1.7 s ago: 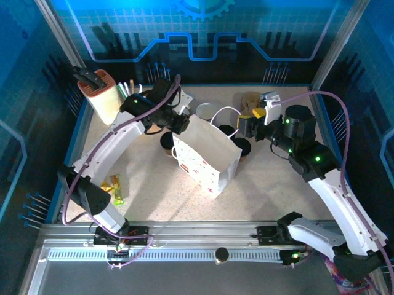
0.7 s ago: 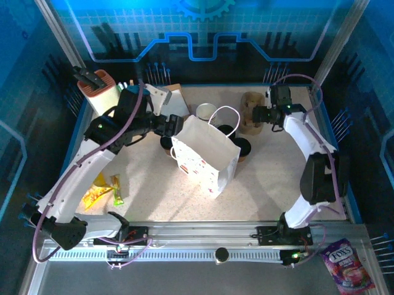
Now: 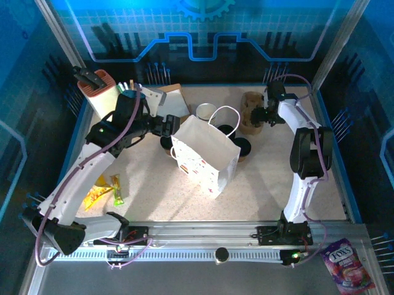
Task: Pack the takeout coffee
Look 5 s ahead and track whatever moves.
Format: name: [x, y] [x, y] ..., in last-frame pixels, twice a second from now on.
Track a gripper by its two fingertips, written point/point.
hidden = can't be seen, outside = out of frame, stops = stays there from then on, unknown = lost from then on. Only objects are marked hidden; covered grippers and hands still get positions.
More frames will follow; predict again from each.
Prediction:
brown pulp cup carrier: [252, 112] [254, 114] [255, 114] [255, 114] [255, 114] [255, 114] [255, 114] [255, 114] [255, 114] [255, 114] [261, 101]
robot's right gripper: [256, 121]/[273, 121] [260, 125]/[278, 124] [264, 122]/[281, 122] [255, 109]/[268, 109] [252, 110]/[262, 109] [251, 111]/[260, 111] [251, 111]/[260, 111] [251, 111]/[260, 111] [251, 113]/[259, 112] [252, 112]/[258, 112] [253, 109]/[259, 109]

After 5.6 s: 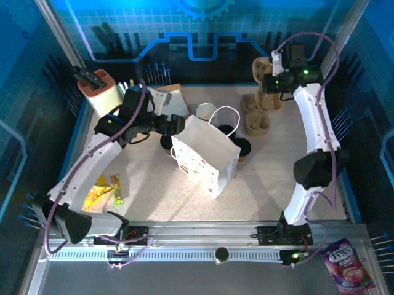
brown pulp cup carrier: [267, 85] [266, 81] [242, 94] [214, 114] [207, 122] [203, 127] [204, 129] [206, 134] [208, 140] [208, 144] [207, 146]
robot's left gripper: [165, 118]/[183, 123] [173, 123]/[189, 128] [180, 127]/[189, 129] [183, 125]/[188, 126] [183, 125]/[186, 126] stops
robot's right gripper: [265, 86]/[271, 86] [265, 82]/[272, 81] [239, 96]/[245, 93] [214, 119]/[219, 115] [207, 126]/[211, 122] [204, 131]/[207, 128] [204, 133]/[208, 129] [207, 138]/[211, 135] [210, 143]/[213, 139] [210, 150]/[213, 146] [208, 152]/[212, 149]

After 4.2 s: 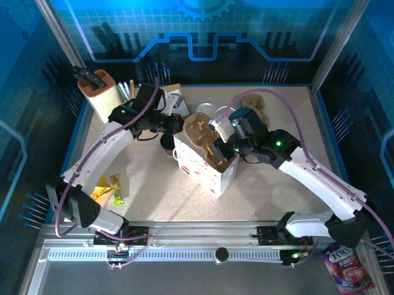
brown pulp cup carrier: [208, 142] [208, 145] [207, 148] [206, 151] [204, 154] [204, 156] [203, 159] [203, 162] [202, 166] stops
robot's right gripper: [210, 146]/[214, 142] [209, 151]/[212, 147] [208, 153]/[212, 149] [207, 154]/[211, 151] [204, 158]/[208, 155] [204, 161]/[207, 157] [203, 167]/[207, 163] [202, 171]/[206, 167] [202, 176]/[207, 171] [201, 179]/[207, 172] [197, 175]/[207, 165]

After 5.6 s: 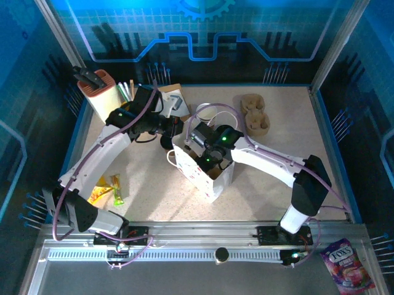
robot's left gripper: [183, 128]/[183, 128] [183, 128]/[183, 128] [183, 127]/[183, 127] [183, 127]/[183, 127] [178, 126]/[178, 126] [177, 128]/[177, 128] [174, 129]/[174, 129] [172, 131]/[172, 131] stops
robot's right gripper: [195, 171]/[207, 160] [194, 164]/[206, 152] [193, 152]/[206, 139] [207, 132]/[224, 117] [251, 111]/[275, 104] [245, 137]/[267, 131] [237, 146]/[258, 140] [233, 148]/[251, 141] [231, 149]/[248, 142] stops

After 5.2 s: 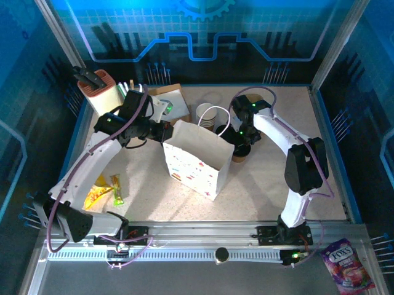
brown coffee cup with black lid: [241, 149] [241, 149] [246, 138] [254, 122] [252, 113] [231, 122] [210, 140] [208, 150] [209, 154] stops
robot's right gripper: [233, 150]/[247, 143] [234, 150]/[247, 144] [239, 146]/[252, 140] [250, 122]/[266, 116] [251, 113]/[269, 104] [229, 124]/[244, 111] [207, 149]/[218, 135] [206, 156]/[216, 142] [205, 159]/[215, 146] [204, 159]/[214, 147] [207, 156]/[217, 144]

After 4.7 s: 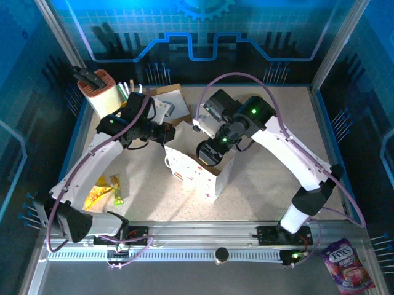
brown coffee cup with black lid: [209, 154] [211, 154] [211, 156] [209, 160] [210, 163] [208, 165] [209, 168] stops
robot's right gripper: [205, 158]/[215, 146] [208, 157]/[218, 144] [206, 161]/[216, 148] [206, 163]/[216, 149] [207, 167]/[216, 154] [204, 170]/[214, 157] [204, 173]/[214, 161] stops

